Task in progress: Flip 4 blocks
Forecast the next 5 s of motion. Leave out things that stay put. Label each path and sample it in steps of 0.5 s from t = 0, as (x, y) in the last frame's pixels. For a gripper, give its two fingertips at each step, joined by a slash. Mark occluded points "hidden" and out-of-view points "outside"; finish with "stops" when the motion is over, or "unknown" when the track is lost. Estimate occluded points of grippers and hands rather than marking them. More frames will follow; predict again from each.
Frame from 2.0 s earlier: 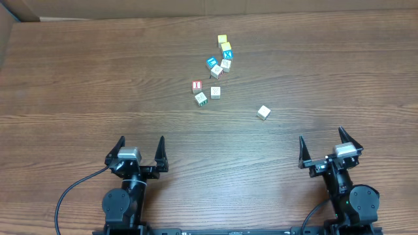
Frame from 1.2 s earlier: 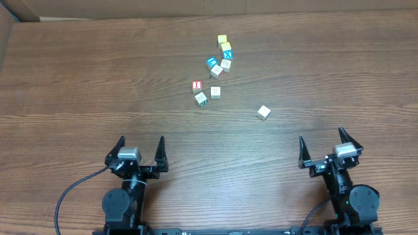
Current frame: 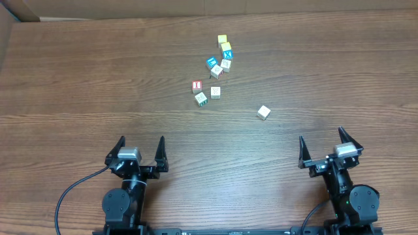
white wooden block with teal side: (263, 112) (263, 112) (263, 112) (263, 112) (263, 112) (263, 112) (263, 113) (262, 113) (258, 121) (252, 131) (237, 140)
robot's left gripper: (126, 138)/(160, 138) (135, 139)/(168, 143) (116, 120)/(157, 128) (134, 95)/(169, 97) (166, 104)/(166, 104) (152, 108)/(180, 102) stops
robot's right gripper: (302, 136)/(338, 128) (302, 138)/(338, 128) (315, 114)/(356, 100) (277, 82)/(304, 75) (271, 82)/(274, 83) (247, 93)/(273, 100) (255, 105)/(271, 111) (257, 108)/(271, 114) (262, 107)/(268, 109) (253, 127)/(260, 129) (229, 132)/(260, 136)

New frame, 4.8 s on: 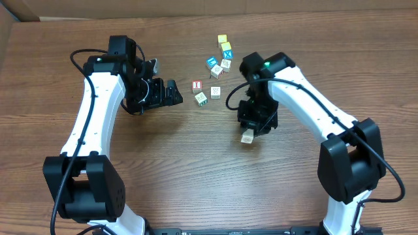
white wooden block with teal side: (248, 136) (221, 146) (224, 144) hidden hidden hidden hidden (246, 138) stops
robot's right gripper: (240, 134)/(254, 136) (230, 132)/(259, 136) (218, 138)/(242, 136) (217, 150)/(230, 146) (235, 140)/(244, 138) (242, 140)/(252, 139) (234, 141)/(255, 138) (218, 92)/(245, 93) (206, 86)/(232, 87) (210, 92)/(224, 93) (211, 91)/(223, 91)

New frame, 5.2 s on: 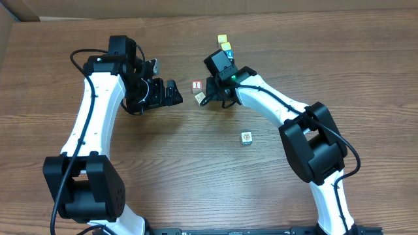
white wooden letter block: hidden hidden (222, 97) (219, 95) hidden hidden hidden hidden hidden (231, 131) (224, 139)
robot's right gripper: (213, 92)/(222, 92) (220, 91)/(226, 91) (207, 82)/(237, 83) (211, 87)/(231, 88) (221, 99)/(231, 100) (213, 91)/(235, 91) (214, 91)/(232, 96) (221, 93)/(233, 97) (227, 97)/(236, 99) (229, 118)/(238, 119) (217, 137)/(233, 138)

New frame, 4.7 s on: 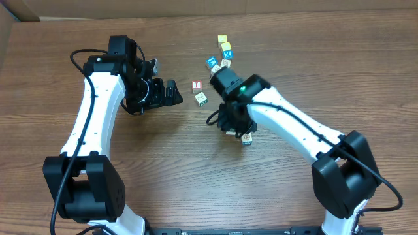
white wooden letter block: (231, 131) (220, 144) (212, 155) hidden hidden hidden hidden hidden hidden hidden hidden
robot's right gripper: (227, 129)/(236, 130) (214, 137)/(238, 137) (215, 143)/(215, 143) (200, 165)/(200, 165) (217, 153)/(217, 153) (223, 147)/(224, 147) (215, 137)/(216, 137) (224, 144)/(226, 144) (220, 138)/(222, 138) (226, 140)/(229, 140) (228, 138)/(232, 138)

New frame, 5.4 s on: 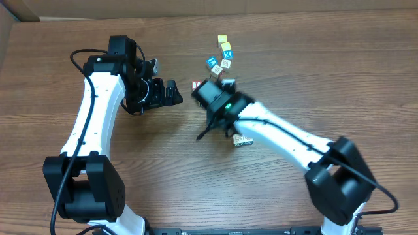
robot's left gripper: (152, 107)/(180, 101) (152, 107)/(180, 101) (152, 100)/(180, 93) (177, 101)/(195, 95) (185, 93)/(215, 83) (195, 93)/(209, 88) (195, 104)/(206, 100) (193, 104)/(202, 103) (183, 96)/(214, 95) (194, 98)/(207, 99) (195, 102)/(206, 102)
robot's right gripper: (217, 116)/(234, 115) (278, 83)/(308, 93) (300, 79)/(328, 93) stops

